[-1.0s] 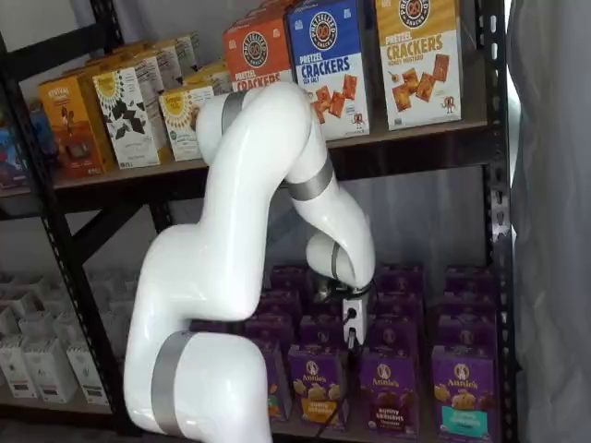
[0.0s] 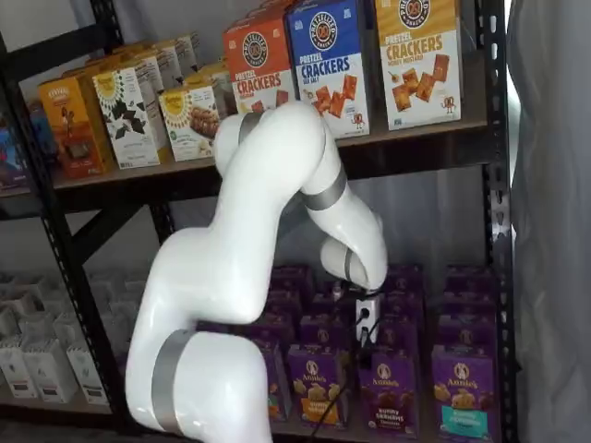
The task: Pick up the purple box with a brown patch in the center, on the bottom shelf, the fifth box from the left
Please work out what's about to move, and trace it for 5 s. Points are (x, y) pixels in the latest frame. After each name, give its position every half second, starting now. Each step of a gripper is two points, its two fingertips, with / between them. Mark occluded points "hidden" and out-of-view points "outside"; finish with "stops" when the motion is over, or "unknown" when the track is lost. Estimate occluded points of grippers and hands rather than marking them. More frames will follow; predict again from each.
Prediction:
purple chocolate Bunny Grahams box: (389, 392) (389, 392) (389, 392) (389, 392) (389, 392) (389, 392) (389, 393) (386, 395) (382, 398) (378, 406) (371, 414)
gripper: (366, 364)/(370, 335) (372, 370)/(376, 341) (374, 379)/(378, 349) (374, 380)/(377, 353) (375, 379)/(378, 356) (376, 378)/(378, 361) (377, 378)/(378, 364) (375, 378)/(377, 365) (372, 381)/(374, 368) (369, 387)/(370, 374) (361, 390)/(363, 376)

